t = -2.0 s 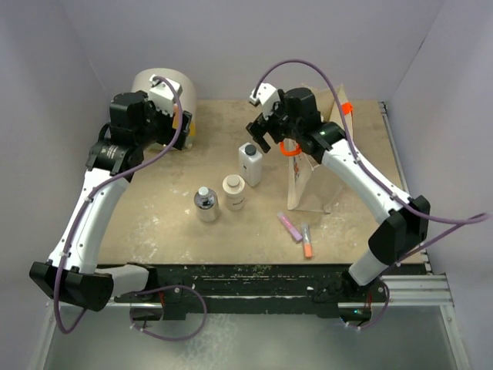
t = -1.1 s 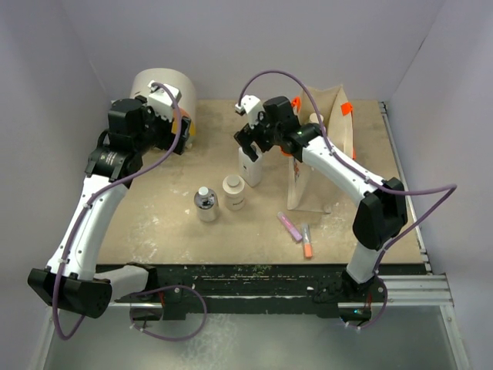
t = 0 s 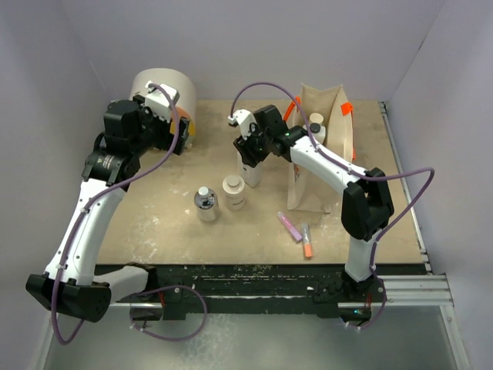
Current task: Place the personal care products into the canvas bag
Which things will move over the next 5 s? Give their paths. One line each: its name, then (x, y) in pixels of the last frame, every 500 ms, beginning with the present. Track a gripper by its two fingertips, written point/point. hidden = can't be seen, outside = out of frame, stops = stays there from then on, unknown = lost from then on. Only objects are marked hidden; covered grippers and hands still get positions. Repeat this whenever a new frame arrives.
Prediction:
white rectangular bottle with black cap: (250, 165) (249, 166) (256, 156) (269, 135) (308, 119) (331, 124) (321, 140) (316, 147) (317, 152) (316, 159) (317, 168)
robot's left gripper: (160, 119)/(188, 133) (159, 121)/(188, 135) (159, 121)/(187, 136) (159, 121)/(187, 136) (165, 122)/(192, 138) (168, 124)/(194, 140) (173, 128)/(197, 145) (175, 130)/(199, 147) (178, 130)/(201, 148) stops
robot's right gripper: (243, 162)/(251, 152) (244, 163)/(251, 153) (252, 155)/(259, 143) (266, 134)/(274, 119) (301, 115)/(311, 101) (326, 113)/(339, 101) (318, 138)/(327, 126) (313, 144)/(317, 131) (313, 152)/(315, 139) (313, 158)/(313, 146) (315, 171)/(315, 159)

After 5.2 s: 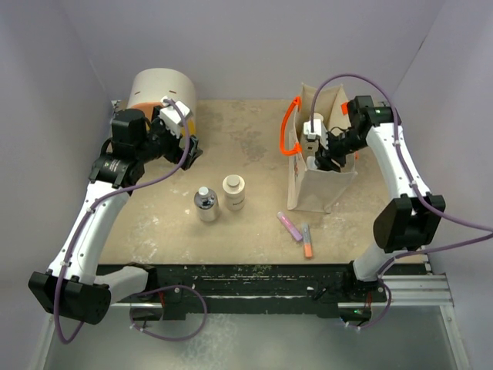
white rectangular bottle with black cap: (317, 171) (316, 167) (313, 153) (313, 150) (313, 150) (313, 147) (313, 147) (313, 156) (314, 166) (304, 174) (306, 162)
canvas bag with orange handles: (320, 153) (320, 153) (320, 153) (320, 153) (320, 153) (320, 148) (320, 148) (320, 148) (319, 148) (312, 160) (310, 160)
white rectangular bottle with black cap: (313, 140) (313, 140) (313, 140) hidden hidden hidden hidden hidden (314, 137) (309, 149) (308, 150)
robot's right gripper: (315, 173)/(315, 161) (314, 167)/(314, 154) (310, 152)/(309, 140) (310, 151)/(309, 139) (311, 149)/(310, 137) (312, 147)/(312, 135) (312, 146)/(312, 135) (313, 152)/(312, 141) (308, 177)/(308, 165) (297, 189)/(296, 177) (307, 159)/(309, 146)

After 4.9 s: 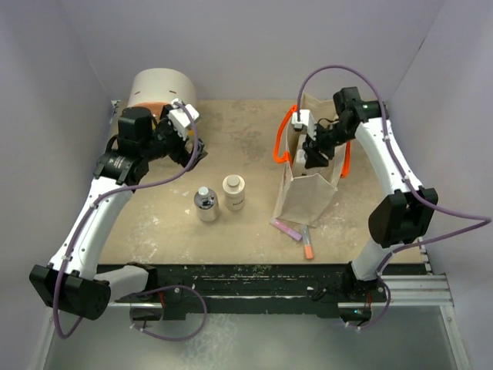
white rectangular bottle with black cap: (306, 163) (306, 159) (305, 157) (306, 153) (306, 153) (305, 152) (305, 152) (304, 160) (303, 164) stops
robot's right gripper: (305, 166)/(306, 154) (304, 161)/(305, 150) (303, 157)/(304, 147) (305, 154)/(307, 143) (306, 153)/(308, 141) (308, 142)/(311, 128) (309, 140)/(313, 125) (311, 133)/(315, 117) (310, 133)/(314, 117) (302, 171)/(305, 157) (297, 165)/(303, 148)

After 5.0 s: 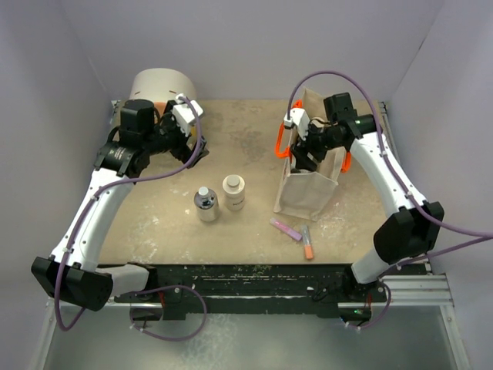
robot's left gripper: (191, 128)/(209, 151) (189, 129)/(207, 152) (188, 125)/(206, 146) (221, 124)/(233, 152) (268, 127)/(278, 154) (284, 138)/(297, 154) (291, 157)/(301, 171) (284, 169)/(295, 185) (287, 155)/(299, 173) (289, 155)/(300, 171) (283, 166)/(290, 183)
robot's right gripper: (297, 166)/(304, 148) (308, 162)/(315, 139) (310, 153)/(315, 126) (298, 160)/(303, 131) (291, 173)/(297, 149) (312, 164)/(320, 149) (311, 193)/(316, 178) (302, 192)/(308, 176) (290, 177)/(296, 164) (290, 177)/(295, 166) (305, 169)/(312, 155)

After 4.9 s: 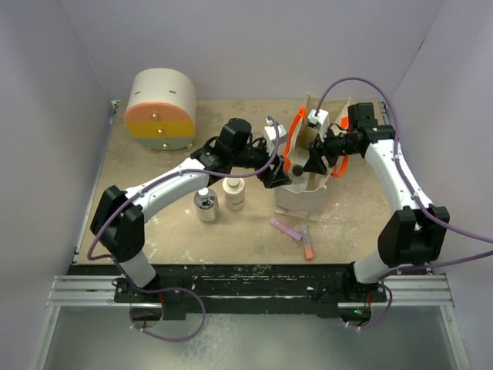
white rectangular bottle with black cap: hidden hidden hidden (303, 160) (305, 154) (308, 149) (309, 147) stops
robot's left gripper: (283, 164)/(291, 182) (284, 172)/(289, 190) (282, 176)/(288, 194) (281, 174)/(287, 192) (281, 174)/(287, 191) (280, 173)/(287, 191) (285, 165)/(293, 182) (285, 164)/(294, 181) (285, 163)/(294, 180) stops
robot's right gripper: (303, 169)/(310, 156) (312, 181)/(317, 162) (303, 180)/(308, 155) (294, 174)/(299, 156) (302, 147)/(307, 136) (308, 139)/(311, 129) (311, 142)/(312, 132) (311, 142)/(312, 132) (311, 141)/(312, 131) (311, 137)/(314, 126) (312, 136)/(317, 118)

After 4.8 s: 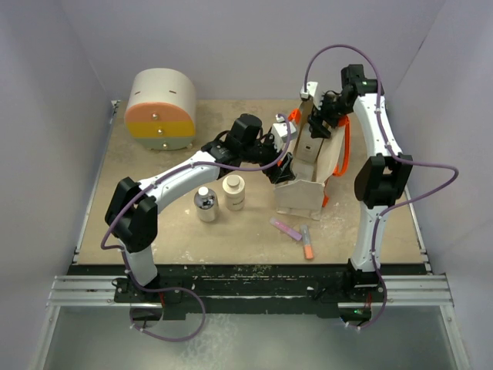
robot's left gripper: (286, 160)/(295, 178) (288, 152)/(299, 170) (284, 150)/(296, 162) (283, 161)/(284, 163) (284, 164)/(284, 164) (286, 169)/(286, 169) (283, 170)/(283, 170) (281, 169)/(281, 169) (280, 170)/(280, 170) (278, 171)/(278, 171) (279, 162)/(279, 162)
robot's right gripper: (312, 136)/(317, 118) (315, 132)/(321, 112) (306, 154)/(310, 132) (296, 185)/(298, 163) (300, 197)/(300, 173) (302, 198)/(301, 172) (302, 197)/(299, 172) (302, 199)/(295, 176) (303, 203)/(290, 181) (303, 204)/(287, 185) (301, 191)/(288, 172)

